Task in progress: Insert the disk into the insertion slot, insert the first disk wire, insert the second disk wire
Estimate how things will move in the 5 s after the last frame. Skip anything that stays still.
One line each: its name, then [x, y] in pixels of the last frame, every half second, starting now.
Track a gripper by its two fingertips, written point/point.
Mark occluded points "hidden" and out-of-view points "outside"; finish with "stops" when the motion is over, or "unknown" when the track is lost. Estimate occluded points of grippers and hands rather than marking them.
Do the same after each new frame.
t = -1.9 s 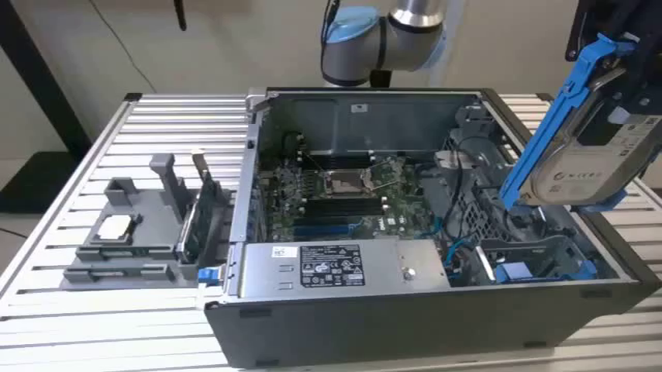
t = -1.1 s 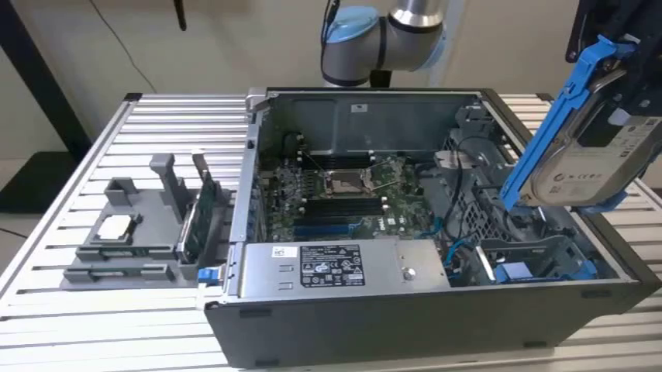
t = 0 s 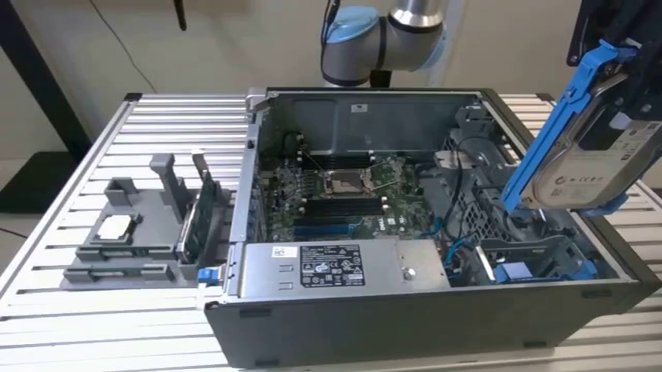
hard disk in blue caddy: [601, 133] [600, 142] [597, 149] [593, 156] [590, 163] [589, 165] [588, 166] [585, 171] [583, 178] [580, 184] [576, 188]
gripper: [573, 128]/[590, 145] [572, 134]/[590, 150] [571, 144]/[588, 162] [566, 152]/[583, 170] [563, 157]/[579, 175] [563, 159]/[578, 176] [562, 160]/[577, 177] [559, 163]/[574, 181] [556, 169]/[570, 186] [552, 176]/[565, 194] [552, 183]/[565, 200]

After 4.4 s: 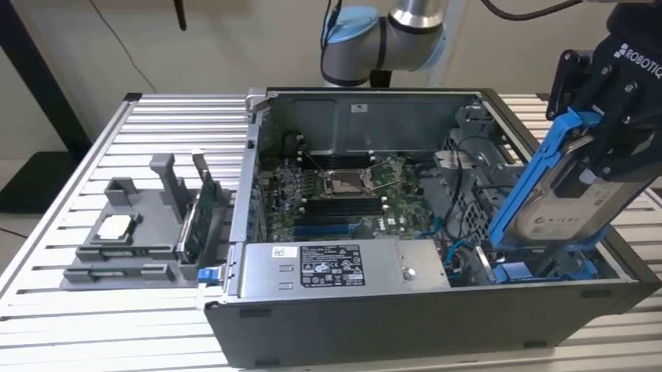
hard disk in blue caddy: [580, 183] [577, 187] [574, 192] [570, 196] [567, 201] [564, 206] [560, 211] [557, 214] [555, 218] [551, 227] [549, 231]
gripper: [552, 175]/[566, 192] [552, 182]/[565, 199] [548, 185]/[561, 202] [546, 188]/[559, 206] [545, 193]/[558, 210] [541, 199]/[553, 216] [536, 205]/[549, 222] [533, 210]/[544, 228] [532, 211]/[544, 228] [531, 207]/[547, 230] [533, 204]/[549, 228]

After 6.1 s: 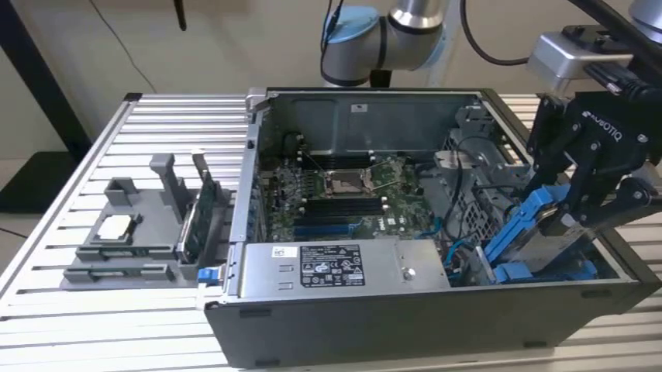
hard disk in blue caddy: [550, 234] [550, 231] [548, 230] [546, 228] [538, 241] [530, 255] [522, 268] stops
gripper: [530, 198]/[554, 233] [533, 205]/[548, 227] [531, 204]/[546, 226] [529, 204]/[540, 221] [528, 205]/[540, 223] [528, 200]/[543, 223] [531, 195]/[547, 218] stops

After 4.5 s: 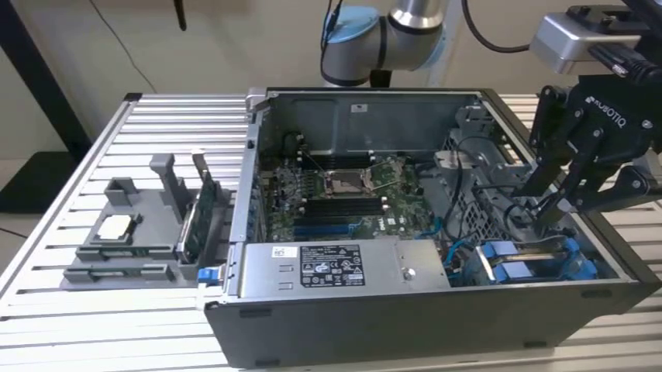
gripper: [532, 193]/[548, 216] [532, 193]/[547, 216] [528, 189]/[543, 212] [525, 186]/[538, 209] [521, 182]/[534, 204] [518, 177]/[531, 198] stops

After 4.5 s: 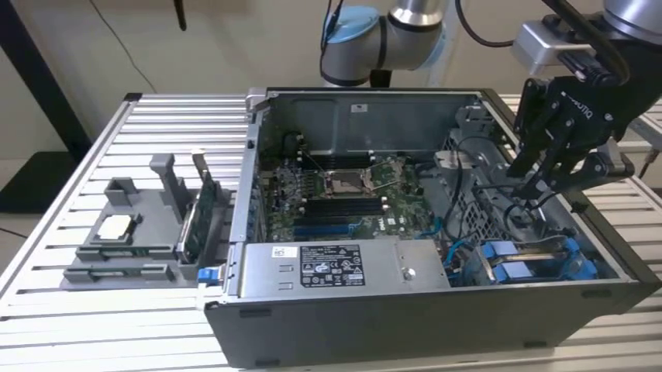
gripper: [515, 175]/[528, 196] [516, 175]/[528, 196] [519, 180]/[530, 199] [521, 184]/[527, 194] [522, 186]/[526, 193] [522, 187]/[526, 193] [522, 189]/[526, 195] [523, 191]/[526, 197] [524, 194]/[528, 200] stops

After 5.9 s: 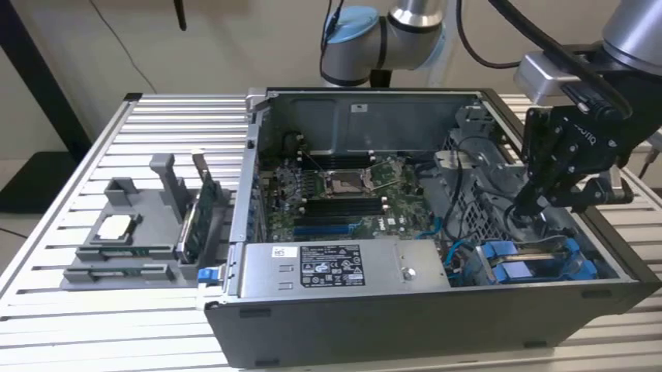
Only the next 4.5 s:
black disk cable: [502, 195] [505, 196] [509, 197] [512, 197] stops
gripper: [525, 204]/[529, 210] [529, 209]/[533, 215] [537, 215]/[542, 221] [543, 220]/[548, 226] [544, 220]/[548, 226] stops

